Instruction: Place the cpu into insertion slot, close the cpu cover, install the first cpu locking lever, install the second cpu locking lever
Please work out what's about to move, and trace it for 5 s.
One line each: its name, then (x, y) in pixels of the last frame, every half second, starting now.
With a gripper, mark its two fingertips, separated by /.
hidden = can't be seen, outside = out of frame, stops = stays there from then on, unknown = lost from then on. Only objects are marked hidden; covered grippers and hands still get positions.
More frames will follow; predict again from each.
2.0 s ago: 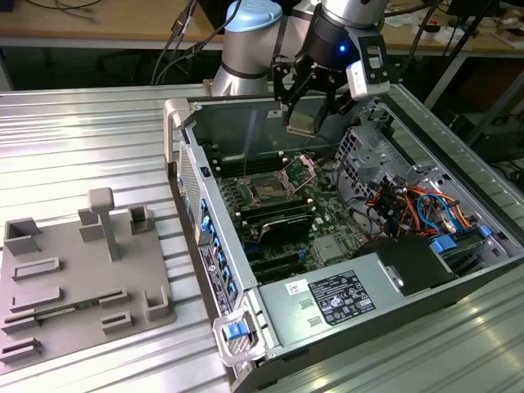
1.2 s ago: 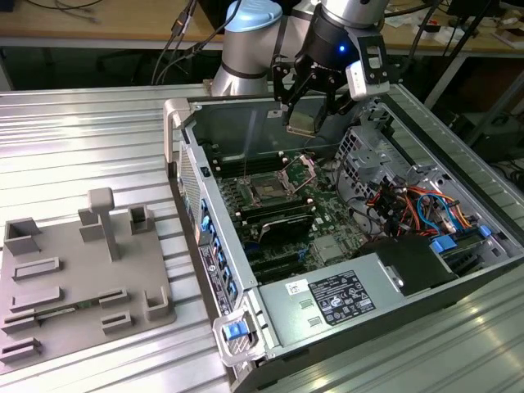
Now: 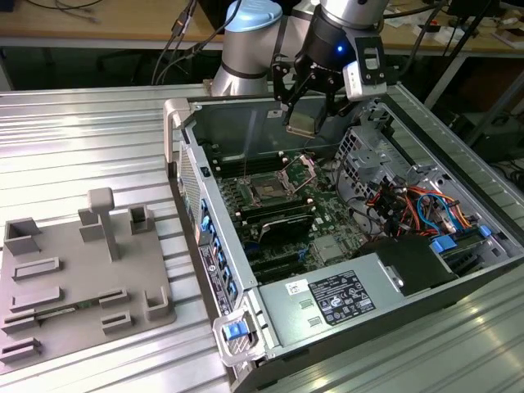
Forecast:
square cpu chip: (302, 125) (302, 126) (301, 127) (299, 128) (299, 129) (299, 130) (299, 131) (300, 131) (300, 132) (298, 133) (295, 136)
gripper: (314, 127)/(287, 121) (315, 129)/(288, 122) (313, 130)/(286, 122) (312, 132)/(286, 123) (312, 133)/(286, 123) (312, 136)/(288, 124) (313, 137)/(288, 124) (313, 137)/(288, 124) (312, 137)/(288, 124) (310, 139)/(287, 126) (307, 143)/(285, 128)

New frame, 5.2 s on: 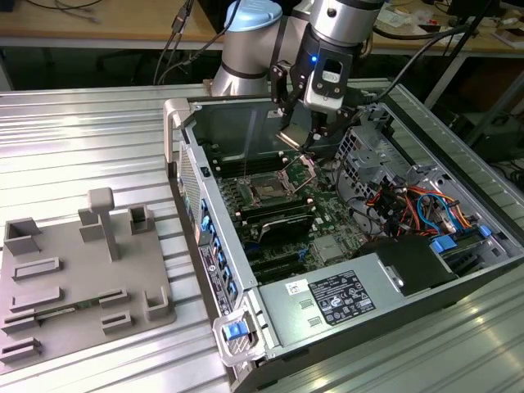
square cpu chip: (295, 137) (293, 138) (293, 139) (293, 139) (292, 141) (292, 142) (291, 143) (290, 144) (290, 145) (289, 149) (288, 151)
gripper: (307, 143)/(285, 129) (305, 146)/(283, 131) (305, 146)/(283, 131) (304, 147)/(284, 131) (303, 149)/(284, 133) (302, 151)/(285, 134) (301, 152)/(284, 134) (301, 152)/(284, 135) (300, 153)/(284, 135) (298, 158)/(285, 139) (296, 161)/(284, 142)

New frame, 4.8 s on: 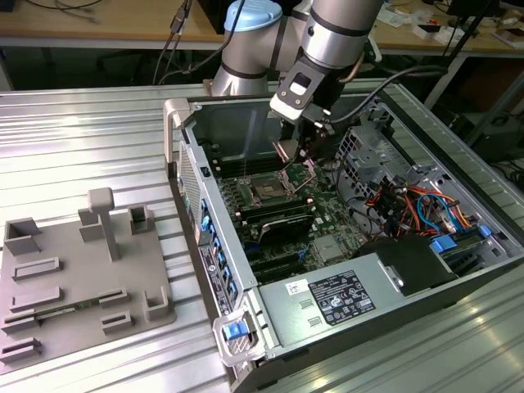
square cpu chip: (289, 150) (285, 153) (283, 155) (281, 157) (280, 159) (279, 160) (279, 160) (278, 162) (276, 165) (273, 170) (273, 172)
gripper: (297, 160)/(285, 141) (292, 163)/(281, 144) (290, 165)/(279, 146) (288, 167)/(278, 149) (287, 169)/(278, 150) (287, 169)/(278, 150) (287, 169)/(278, 150) (286, 172)/(277, 153) (283, 177)/(274, 158) (281, 179)/(272, 161) (281, 182)/(272, 164)

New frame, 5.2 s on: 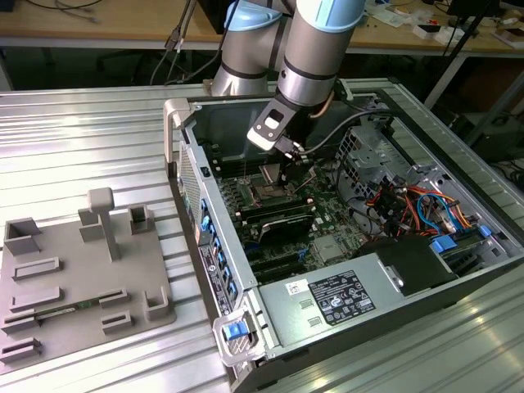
square cpu chip: (273, 173) (271, 175) (270, 177) (270, 178) (270, 179) (270, 179) (269, 180) (269, 182) stops
gripper: (281, 182)/(271, 164) (278, 184)/(269, 166) (278, 186)/(268, 169) (278, 186)/(268, 169) (278, 186)/(268, 169) (277, 188)/(267, 170) (276, 189)/(266, 171) (275, 190)/(266, 172) stops

